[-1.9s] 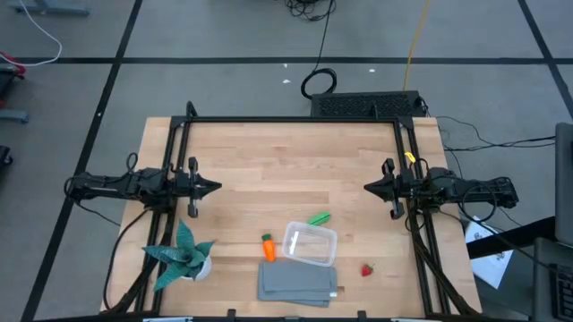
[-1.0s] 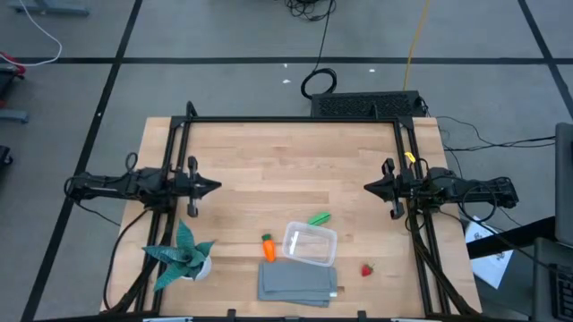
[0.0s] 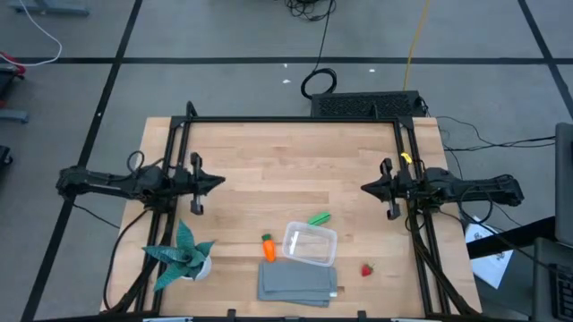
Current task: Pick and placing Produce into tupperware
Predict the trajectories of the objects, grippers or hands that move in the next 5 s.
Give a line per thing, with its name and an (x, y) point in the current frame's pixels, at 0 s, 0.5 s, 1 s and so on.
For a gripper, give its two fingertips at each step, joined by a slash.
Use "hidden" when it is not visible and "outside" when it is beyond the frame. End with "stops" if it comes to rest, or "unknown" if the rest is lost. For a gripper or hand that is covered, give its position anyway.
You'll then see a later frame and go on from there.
robot's left gripper: (226, 180)/(226, 180) (235, 185)/(235, 185) (235, 183)/(235, 185) (224, 180)/(224, 180) (213, 174)/(213, 174) (217, 173)/(217, 174) (219, 176)/(219, 176) stops
robot's right gripper: (361, 187)/(361, 187) (355, 190)/(355, 190) (355, 189)/(355, 189) (360, 184)/(360, 184) (366, 180)/(366, 180) (362, 182)/(362, 182) (355, 193)/(355, 193) (357, 221)/(357, 221) (359, 246)/(356, 238) (366, 264)/(361, 248) (367, 270)/(361, 254)

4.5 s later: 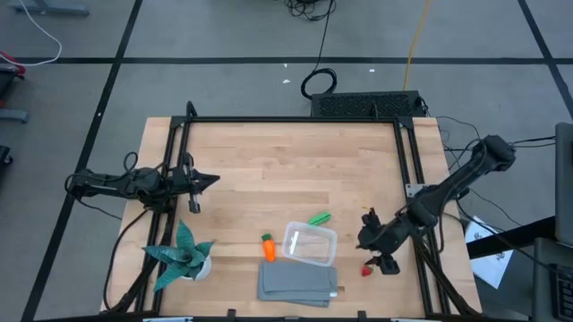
red toy strawberry: (366, 270) hidden hidden hidden hidden hidden (356, 244) (355, 225) (344, 218) (332, 228) (320, 241)
robot's right gripper: (366, 264)/(361, 248) (367, 270)/(361, 254) (370, 277)/(362, 262) (368, 278)/(360, 263) (367, 275)/(363, 268) (362, 271)/(359, 263) (354, 253)/(350, 244) (358, 228)/(354, 220) (345, 220)/(342, 212) (320, 236)/(317, 228) (320, 247)/(316, 239)

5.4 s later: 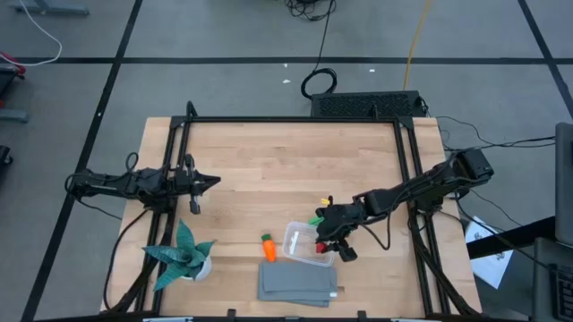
robot's right gripper: (321, 252)/(317, 245) (320, 254)/(315, 247) (321, 257)/(316, 250) (317, 253)/(312, 246) (318, 256)/(314, 249) (321, 256)/(315, 248) (319, 253)/(312, 242) (315, 247)/(310, 239) (327, 228)/(327, 227) (344, 203)/(344, 203) (353, 196)/(353, 196)

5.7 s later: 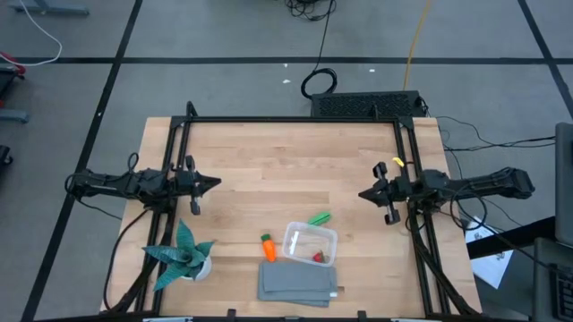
robot's left gripper: (221, 180)/(221, 182) (228, 186)/(228, 187) (248, 188)/(248, 189) (263, 200)/(263, 202) (274, 216)/(274, 217) (283, 231)/(282, 232) (280, 241)/(279, 242) (276, 244)/(270, 251) (278, 235)/(265, 253) (275, 240)/(261, 253) (274, 239)/(259, 248)

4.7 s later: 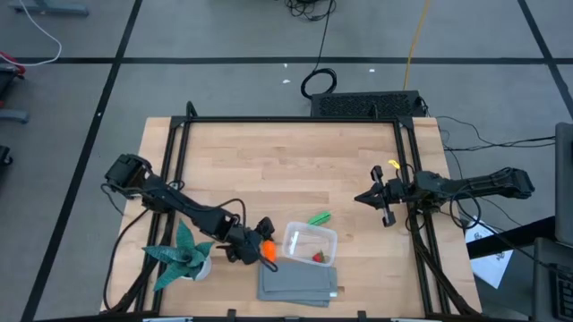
orange toy carrot: (269, 248) (270, 248) (271, 248) (271, 249) (270, 250) (275, 237) (279, 224) (284, 212) (304, 227) (314, 238) (315, 242)
robot's left gripper: (273, 241)/(258, 251) (274, 242)/(259, 250) (280, 245)/(265, 253) (281, 245)/(266, 254) (276, 247)/(267, 253) (279, 241)/(271, 247) (279, 221)/(273, 230) (292, 209)/(288, 220) (313, 223)/(309, 233) (320, 239)/(314, 249) (321, 243)/(315, 252)

